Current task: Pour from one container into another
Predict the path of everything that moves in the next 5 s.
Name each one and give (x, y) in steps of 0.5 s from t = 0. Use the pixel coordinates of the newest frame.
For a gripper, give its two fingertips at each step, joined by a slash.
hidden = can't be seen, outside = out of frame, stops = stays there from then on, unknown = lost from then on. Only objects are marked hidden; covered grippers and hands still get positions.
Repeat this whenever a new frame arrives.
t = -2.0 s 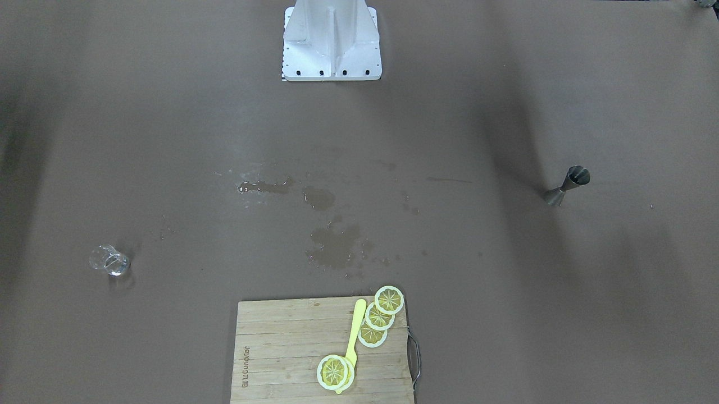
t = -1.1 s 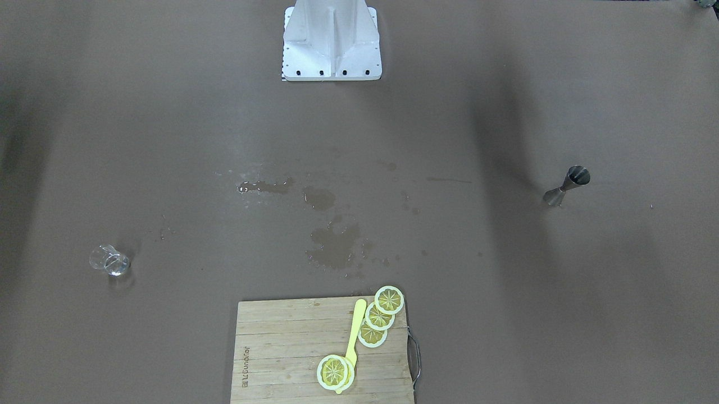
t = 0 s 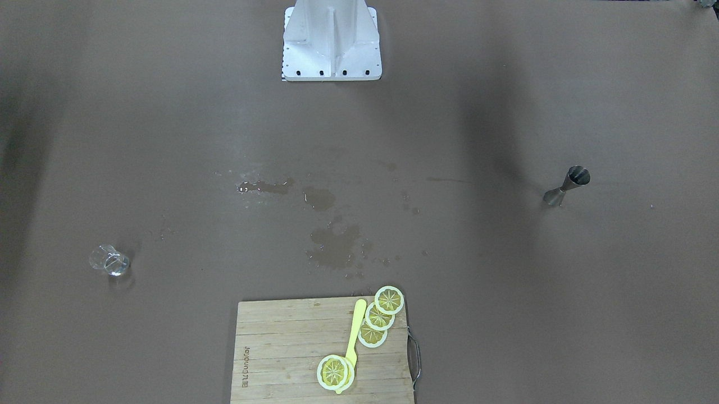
robot's left gripper: outside outside outside outside outside outside outside outside outside outside/(677, 138) outside/(671, 137)
robot's right gripper: outside outside outside outside outside outside outside outside outside (15, 200)/outside (22, 221)/outside

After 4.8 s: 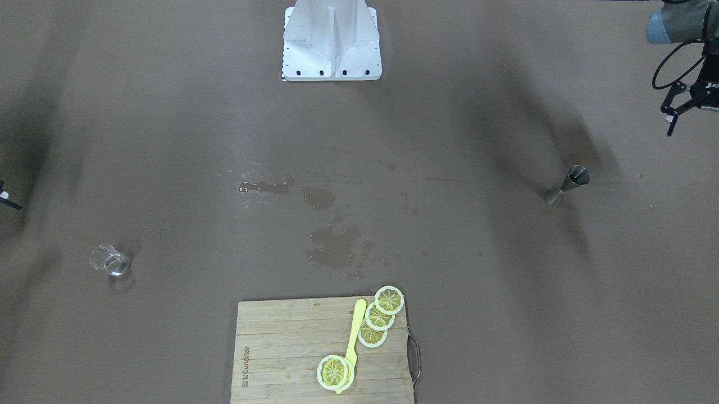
clear glass measuring cup: (110, 260) (110, 260) (110, 260) (110, 260) (110, 260) (110, 260) (100, 264) (90, 267) (80, 270) (85, 259) (91, 249)
robot's left gripper: outside/(672, 138) (716, 144)/(663, 137) (701, 148)/(651, 143) (656, 146)/(611, 143) (621, 131)/(582, 129) (606, 139)/(570, 141) (600, 150)/(569, 154) (585, 161)/(558, 164) (587, 166)/(555, 171) (584, 179)/(551, 186) (586, 192)/(561, 199)
robot's right gripper: (20, 210)/outside (41, 237)/(12, 280) (77, 241)/(54, 283) (98, 243)/(78, 285) (112, 246)/(92, 286) (119, 247)/(103, 283) (121, 246)/(106, 279) (118, 253)/(108, 274) (89, 265)/(75, 287) (62, 273)/(44, 297) (71, 261)/(51, 287)

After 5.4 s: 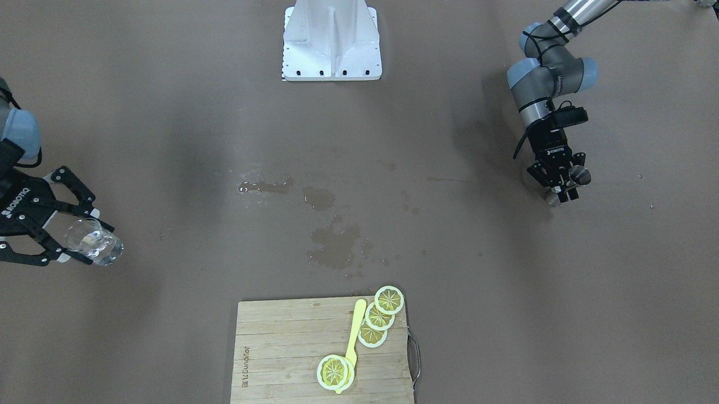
clear glass measuring cup: (94, 241) (135, 206) (170, 173) (188, 148) (207, 123) (219, 111) (228, 105) (238, 98) (235, 93) (225, 90) (215, 87)
steel jigger: (567, 186) (543, 188) (514, 194) (473, 213) (431, 232) (413, 232) (403, 225) (392, 218) (367, 201) (333, 180) (299, 158)
robot's left gripper: (576, 200)/(565, 203) (562, 198)/(554, 200) (513, 221)/(503, 221) (453, 253)/(442, 251) (429, 261)/(418, 259) (418, 259)/(407, 257) (409, 253)/(399, 251) (398, 245)/(388, 242) (370, 224)/(360, 221) (319, 194)/(310, 190) (290, 180)/(282, 175)
robot's right gripper: (112, 233)/(93, 260) (161, 188)/(145, 214) (188, 165)/(175, 190) (211, 136)/(199, 160) (222, 121)/(209, 143) (225, 107)/(212, 128) (233, 101)/(221, 122) (248, 96)/(237, 117) (254, 88)/(245, 109) (239, 66)/(230, 87) (226, 74)/(219, 94)

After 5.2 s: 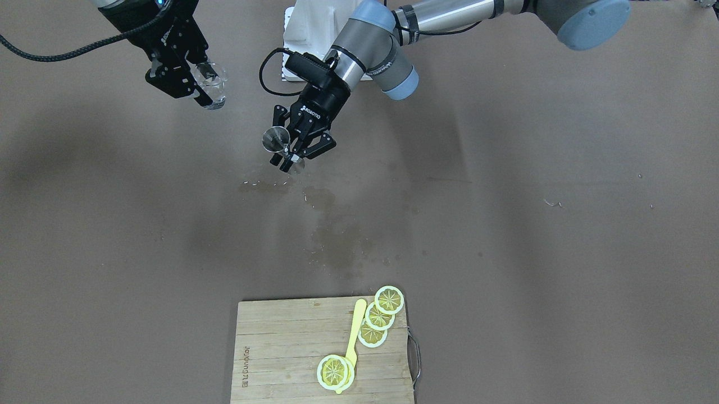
clear glass measuring cup: (210, 85) (203, 101) (203, 113) (216, 116) (220, 117) (224, 119) (226, 125) (228, 131) (229, 124) (231, 119) (236, 122)
robot's right gripper: (216, 85)/(209, 105) (197, 104)/(191, 125) (207, 109)/(203, 131) (216, 112)/(213, 135) (219, 112)/(217, 134) (221, 116)/(219, 139) (231, 128)/(230, 151) (232, 129)/(230, 153) (224, 119)/(224, 143) (225, 113)/(227, 138) (241, 120)/(245, 145)

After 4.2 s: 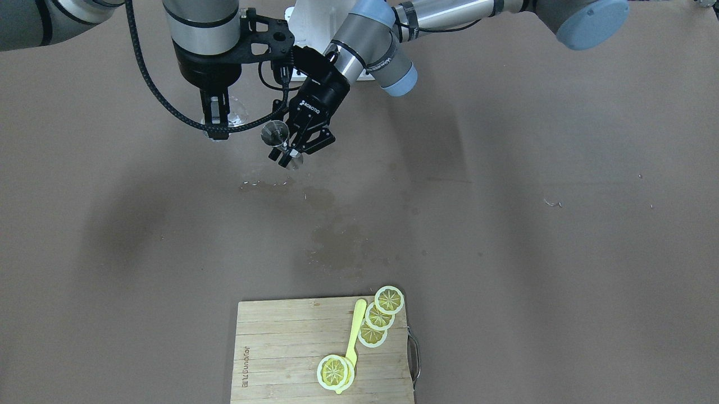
clear glass measuring cup: (228, 118) (233, 121) (238, 124) (243, 127) (245, 129) (247, 131) (249, 133) (249, 133) (235, 126) (212, 116) (188, 116)
steel jigger: (282, 143) (284, 143) (286, 143) (287, 144) (288, 144) (288, 144) (288, 144) (288, 144) (288, 144) (288, 144) (309, 146)
robot's right gripper: (220, 113)/(222, 138) (234, 116)/(237, 141) (241, 121)/(245, 146) (237, 115)/(242, 140) (235, 112)/(240, 138) (239, 117)/(244, 143) (242, 122)/(247, 148) (241, 122)/(247, 148) (244, 115)/(251, 141) (229, 110)/(236, 135) (175, 102)/(177, 128)

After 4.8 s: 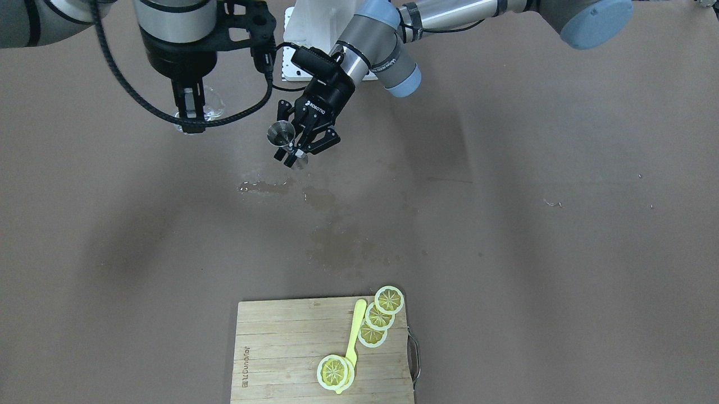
clear glass measuring cup: (199, 110) (172, 125) (145, 141) (120, 161) (108, 200) (120, 200) (132, 201) (141, 201) (147, 199) (150, 200) (153, 201)
steel jigger: (288, 144) (342, 150) (397, 156) (466, 157) (594, 140) (603, 141) (611, 141) (598, 145) (582, 146) (573, 147) (566, 148)
robot's left gripper: (285, 167)/(278, 162) (286, 166)/(279, 161) (341, 178)/(332, 172) (466, 187)/(456, 183) (596, 164)/(584, 162) (655, 158)/(644, 157) (621, 160)/(611, 160) (599, 167)/(590, 167) (585, 163)/(576, 165) (575, 164)/(566, 165) (568, 164)/(560, 164)
robot's right gripper: (194, 104)/(198, 131) (159, 107)/(160, 133) (140, 132)/(142, 155) (121, 156)/(122, 178) (112, 197)/(113, 218) (115, 206)/(117, 225) (135, 199)/(140, 217) (144, 196)/(150, 213) (149, 194)/(155, 212) stops

